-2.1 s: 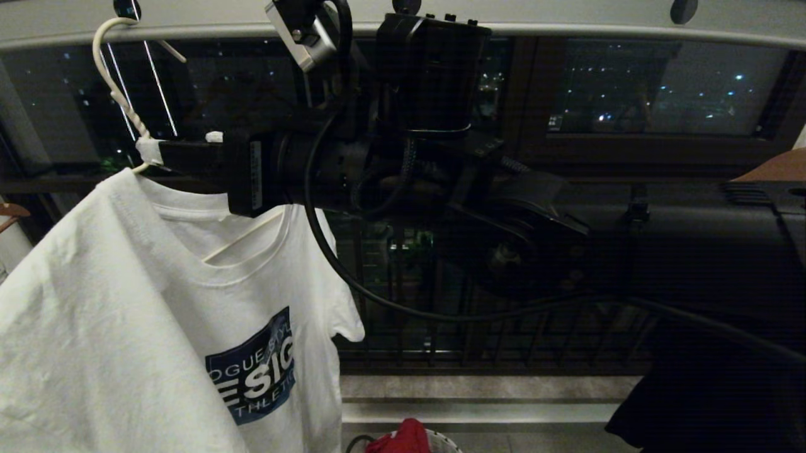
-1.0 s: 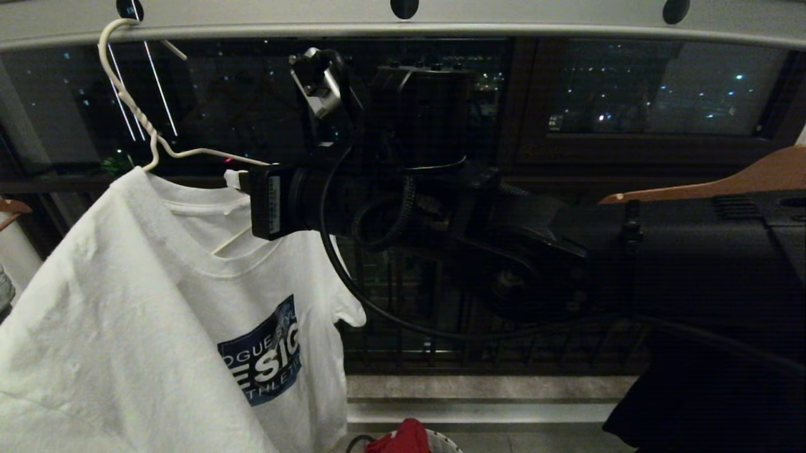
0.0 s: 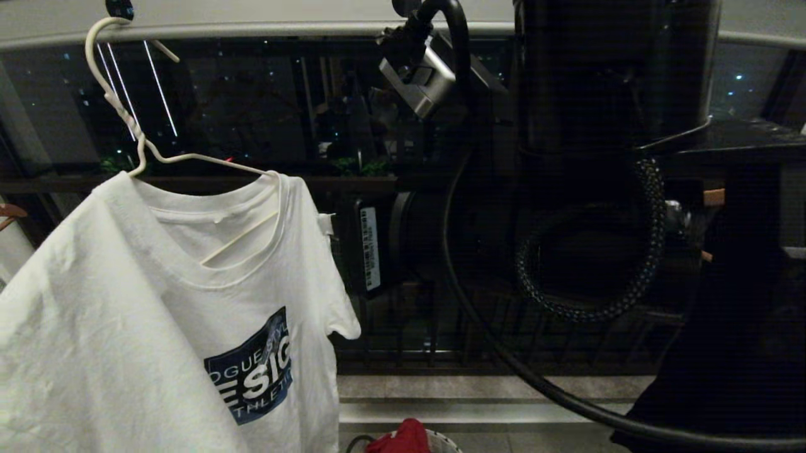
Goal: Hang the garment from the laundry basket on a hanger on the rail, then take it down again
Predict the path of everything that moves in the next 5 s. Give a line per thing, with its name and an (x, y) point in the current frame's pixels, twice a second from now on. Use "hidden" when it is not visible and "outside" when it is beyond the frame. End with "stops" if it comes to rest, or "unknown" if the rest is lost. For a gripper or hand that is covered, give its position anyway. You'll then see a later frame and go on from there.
white printed T-shirt: (169, 330) (171, 329) (173, 328) (173, 327) (176, 325) (177, 325) (174, 322) (167, 330) (181, 325) (195, 319) (190, 322)
white wire hanger: (155, 177) (159, 176) (162, 175) (164, 174) (167, 172) (143, 177) (116, 180) (137, 183) (172, 172) (204, 162) (188, 170)
robot's left gripper: outside outside outside outside outside outside outside outside outside (8, 440) (44, 415)

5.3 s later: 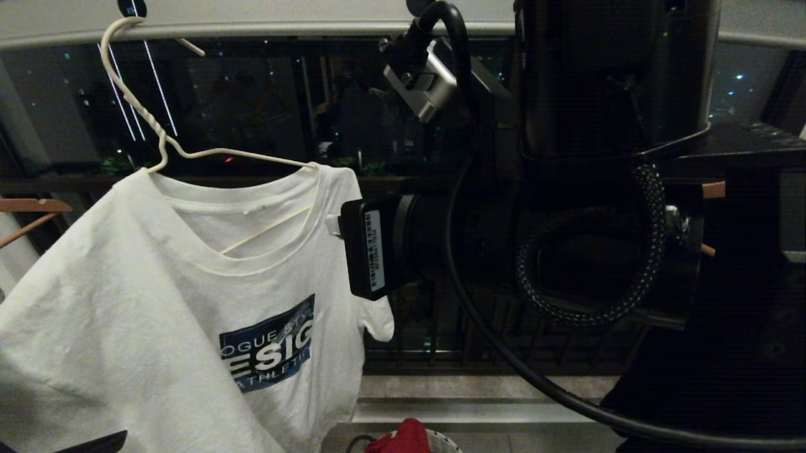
white printed T-shirt: (188, 323) (195, 329) (191, 329) (172, 327) (162, 327) (170, 328) (180, 331) (182, 333) (180, 331) (182, 328) (187, 328)
white wire hanger: (179, 175) (164, 183) (160, 183) (157, 179) (139, 181) (129, 183) (130, 186) (141, 186) (162, 182) (175, 177) (176, 177)
robot's left gripper: (59, 420) (49, 439) (44, 440) outside outside outside outside outside outside outside outside
robot's right gripper: (349, 224) (348, 224) (346, 229) (344, 231) (342, 236) (340, 230) (340, 229) (340, 228) (337, 236) (334, 246) (328, 268)

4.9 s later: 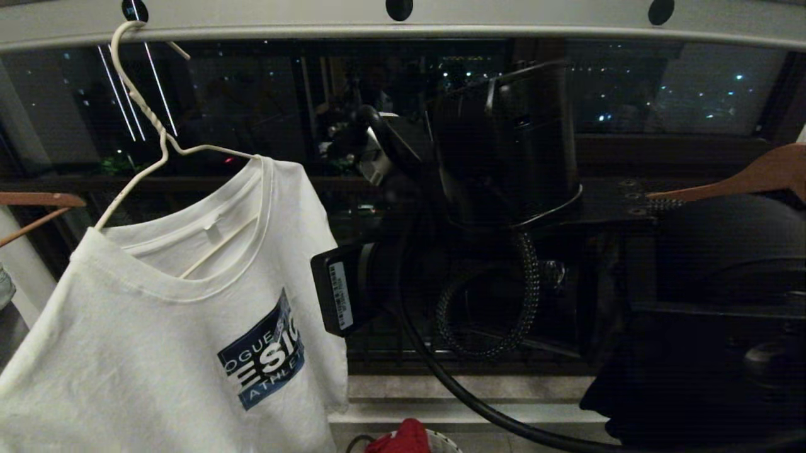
white wire hanger: (176, 176) (174, 179) (159, 184) (154, 185) (164, 183) (178, 177) (182, 176) (175, 180) (162, 185) (164, 184) (178, 179)
robot's right gripper: (329, 263) (336, 273) (401, 251) (516, 238) (690, 234) outside outside outside outside outside outside

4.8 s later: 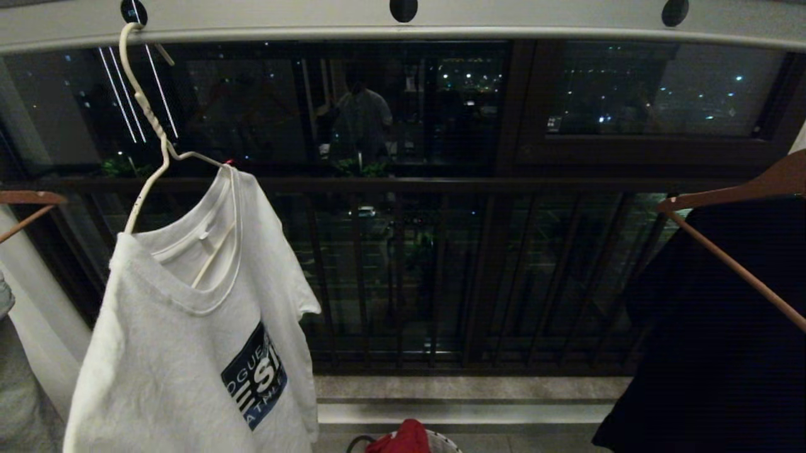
white printed T-shirt: (196, 330) (211, 326) (222, 323) (216, 326) (210, 330) (214, 328) (226, 325) (241, 316) (250, 323) (245, 321) (236, 318)
white wire hanger: (174, 180) (184, 177) (191, 174) (181, 179) (171, 183) (172, 183) (175, 182) (191, 174) (188, 178) (185, 180) (180, 182)
robot's left gripper: outside outside outside outside outside outside outside outside outside outside (8, 177)

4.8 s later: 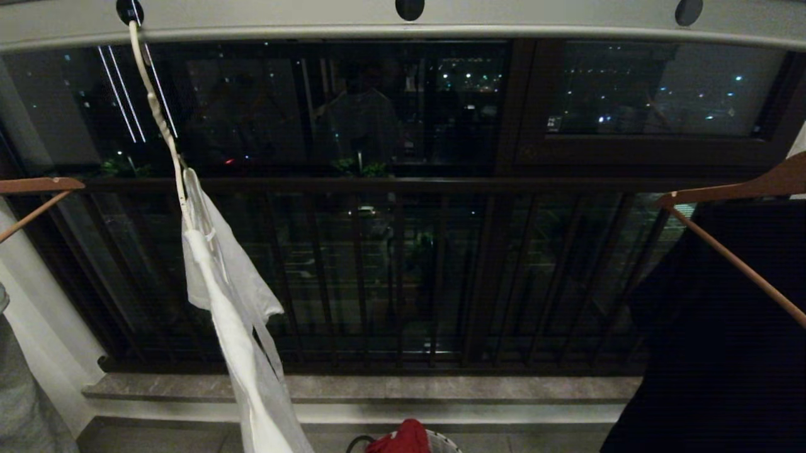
white printed T-shirt: (241, 318) (229, 318) (233, 319) (251, 322) (258, 323) (251, 326) (230, 328) (193, 325) (155, 322) (140, 310) (148, 288)
white wire hanger: (184, 181) (175, 184) (180, 180) (188, 175) (192, 176) (189, 180) (167, 181) (143, 174) (115, 166) (87, 151) (63, 129)
robot's left gripper: outside (59, 155) (97, 138) (129, 131) (139, 150) (145, 162) (151, 170) (133, 163) (92, 163) (64, 135) (6, 83)

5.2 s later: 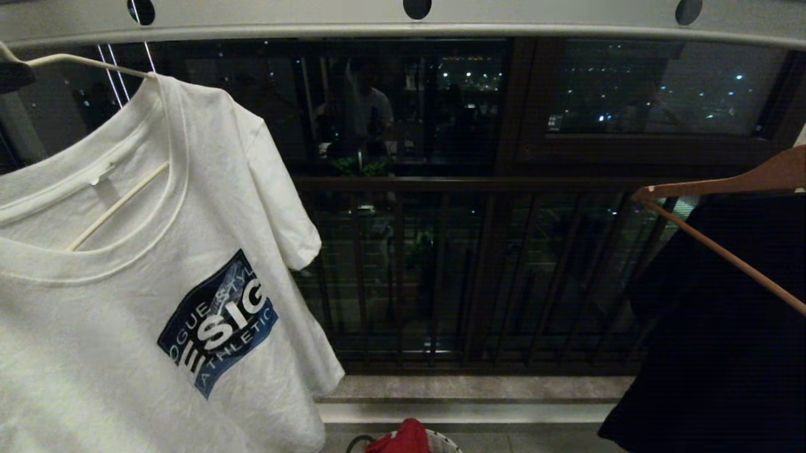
white printed T-shirt: (151, 279) (176, 337) (238, 367) (305, 383) (359, 405) (355, 406) (360, 401) (361, 393) (368, 376) (361, 372) (361, 368)
white wire hanger: (53, 121) (105, 209) (208, 257) (318, 286) (365, 338) (368, 337) (367, 330) (365, 320) (369, 292) (369, 284) (370, 280)
robot's left gripper: outside (67, 196) (198, 231) (305, 275) (353, 327) (356, 328) (355, 320) (355, 313) (359, 285) (359, 273) (361, 271)
robot's right gripper: outside outside outside outside outside outside outside (639, 305) (500, 293) (441, 305) (439, 292)

